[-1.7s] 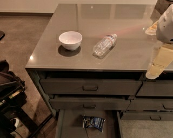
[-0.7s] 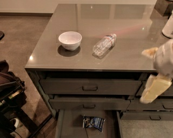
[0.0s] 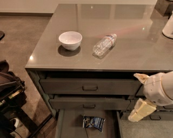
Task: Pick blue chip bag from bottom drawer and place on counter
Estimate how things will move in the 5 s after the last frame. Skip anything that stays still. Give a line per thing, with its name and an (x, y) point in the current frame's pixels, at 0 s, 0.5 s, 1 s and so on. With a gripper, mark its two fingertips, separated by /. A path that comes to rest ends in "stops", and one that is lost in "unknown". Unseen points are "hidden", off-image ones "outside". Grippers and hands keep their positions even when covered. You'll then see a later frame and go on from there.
white robot gripper with yellow fingers: (134, 75)/(131, 119) (134, 78)/(129, 121) (128, 84)/(122, 123) (120, 91)/(113, 127) (111, 99)/(104, 130) (106, 106)/(98, 135) (104, 110)/(96, 136) (103, 112)/(93, 137) (99, 113)/(89, 136) (97, 114)/(86, 135) (96, 116)/(85, 135)

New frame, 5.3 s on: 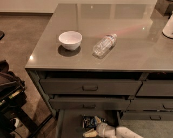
blue chip bag: (94, 123) (94, 123) (94, 122) (94, 122) (94, 122) (94, 122) (94, 122) (97, 123) (99, 124) (101, 124) (101, 122)
white robot gripper with yellow fingers: (95, 117)/(84, 135) (96, 116)/(85, 134) (96, 115)/(85, 132) (97, 114)/(86, 130) (97, 113)/(86, 127) (93, 116)/(87, 123) (89, 117)/(88, 119) (93, 118)/(92, 121) (98, 119)/(95, 123) (101, 119)/(98, 124) (101, 116)/(98, 123)

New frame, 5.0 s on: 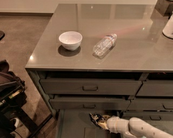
blue chip bag: (101, 122) (101, 121) (102, 120) (106, 115) (112, 105) (115, 100) (121, 94) (135, 78) (148, 52) (135, 34) (111, 30)
white robot gripper with yellow fingers: (101, 116)/(98, 123) (102, 115)/(99, 122) (103, 113)/(100, 121) (108, 108)/(104, 117) (113, 98)/(110, 108) (116, 94)/(113, 104) (122, 88)/(120, 99) (138, 70)/(136, 84) (154, 42)/(150, 58) (142, 24)/(136, 39) (115, 21)/(112, 34)

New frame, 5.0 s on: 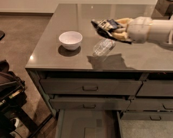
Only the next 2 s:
blue chip bag: (111, 30) (109, 40) (109, 47) (108, 50) (105, 55)
clear plastic water bottle: (105, 45) (105, 43) (99, 36) (98, 31) (97, 32)
white robot gripper with yellow fingers: (115, 21)/(112, 34) (112, 33)/(110, 45) (112, 38)/(109, 49) (113, 35)/(109, 52) (115, 26)/(107, 63)

